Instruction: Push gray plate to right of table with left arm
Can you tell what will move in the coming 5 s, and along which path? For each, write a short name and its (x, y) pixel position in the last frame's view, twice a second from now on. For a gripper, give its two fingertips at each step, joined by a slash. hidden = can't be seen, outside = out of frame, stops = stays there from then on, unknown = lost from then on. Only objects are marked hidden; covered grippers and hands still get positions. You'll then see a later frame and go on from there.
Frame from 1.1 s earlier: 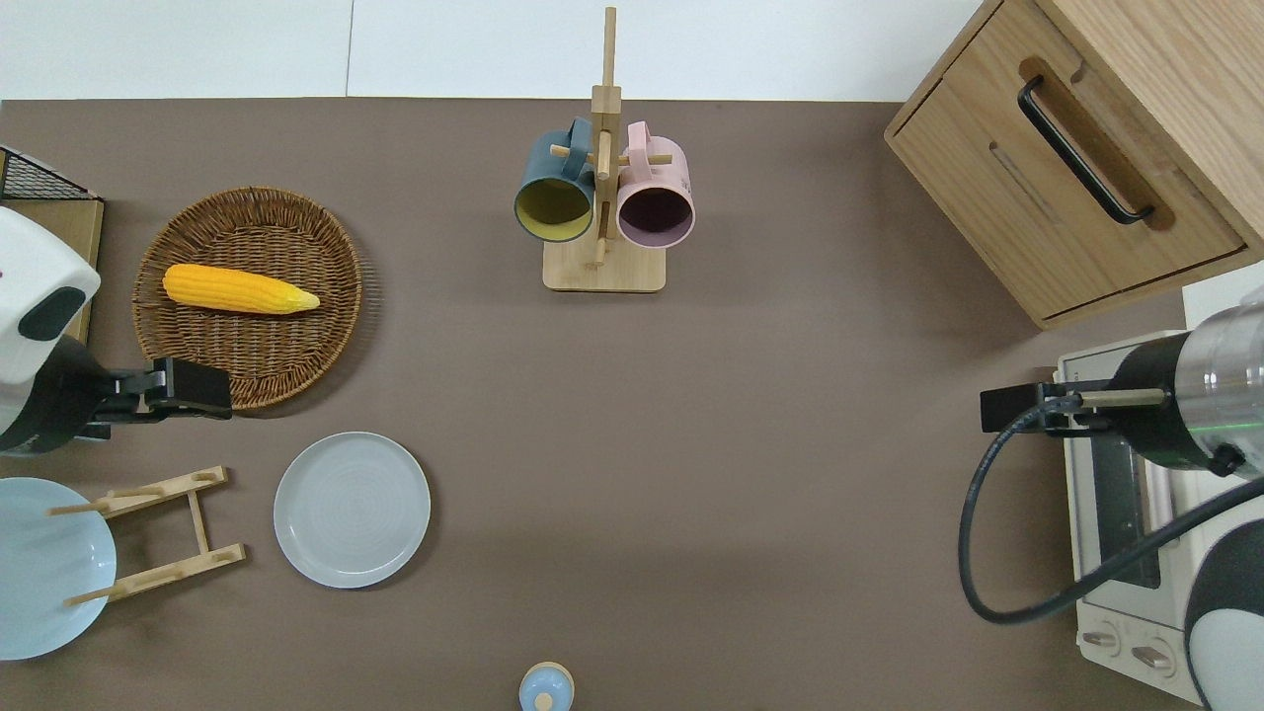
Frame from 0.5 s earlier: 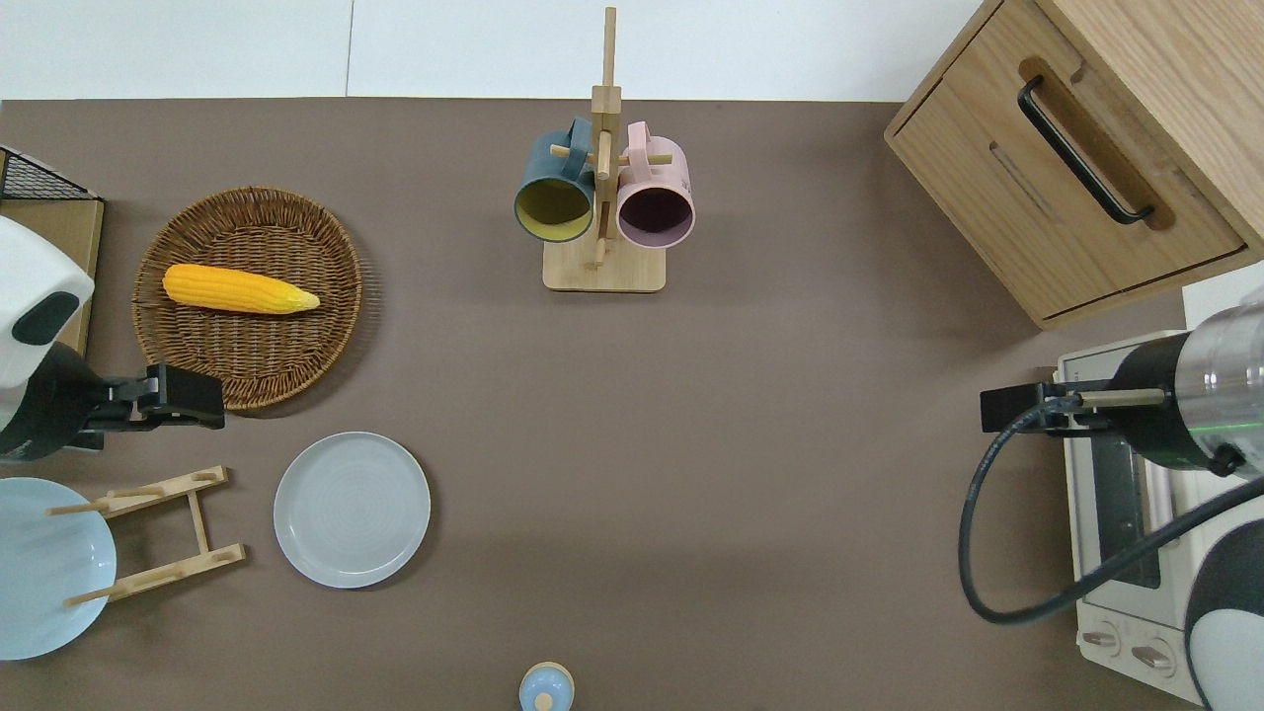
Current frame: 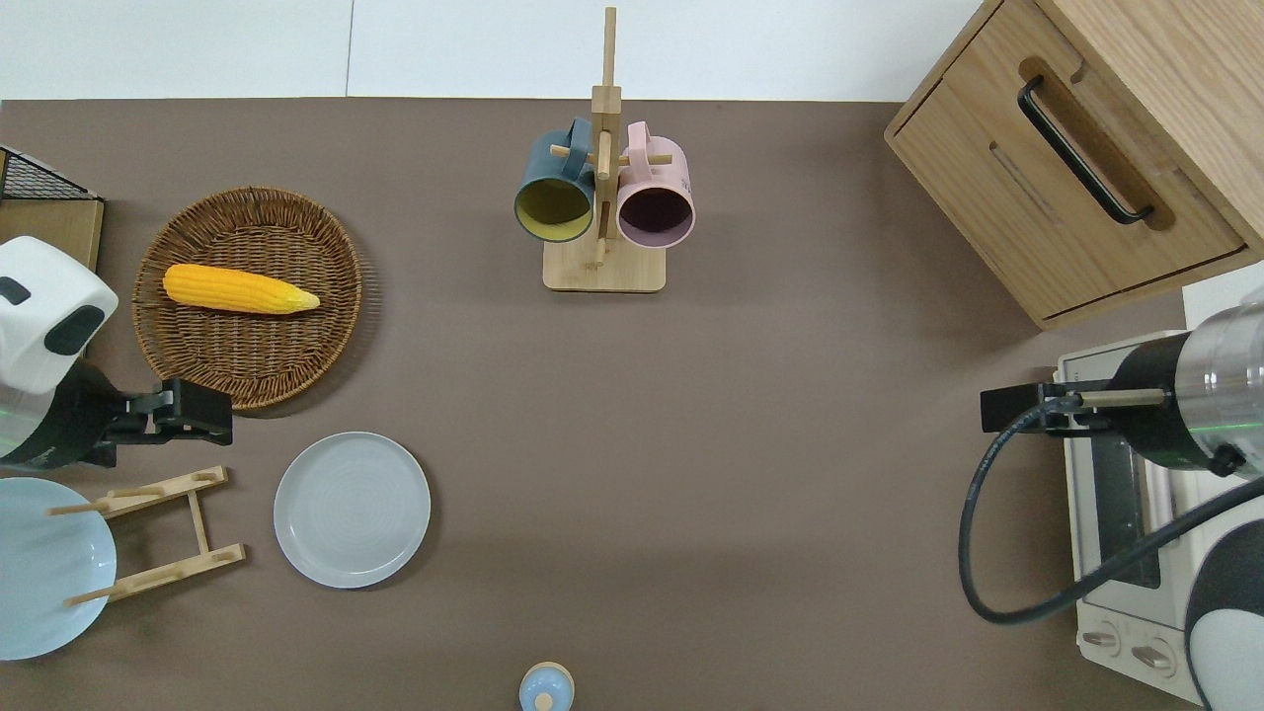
gray plate: (352, 510) (352, 510) (352, 510) (352, 510) (352, 510) (356, 519) (373, 521) (397, 517) (421, 513) (488, 512) (549, 515)
left gripper: (231, 403)/(231, 434) (261, 434)/(261, 464) (275, 466)/(275, 494) (302, 510)/(302, 531) (307, 519)/(307, 539) (301, 517)/(301, 536) (315, 513)/(315, 533) (339, 509)/(339, 529) (363, 506)/(363, 525) (437, 504)/(439, 524) (504, 511)/(506, 531)

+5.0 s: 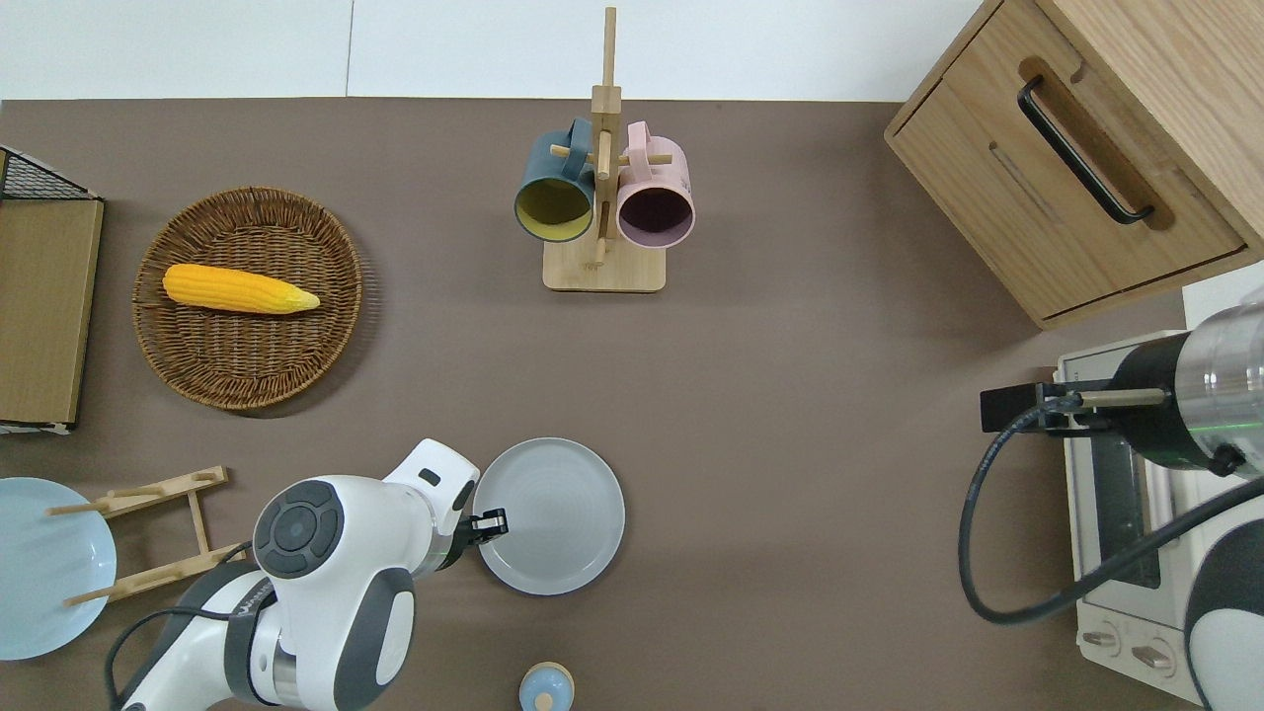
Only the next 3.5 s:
gray plate: (549, 515) (646, 509) (696, 497) (714, 492) (732, 485) (760, 482) stops
left gripper: (504, 511)/(506, 531) (606, 509)/(612, 527) (660, 499)/(666, 517) (679, 495)/(685, 513) (698, 491)/(704, 509) (726, 481)/(732, 499) (704, 458)/(709, 476) (588, 440)/(590, 464)

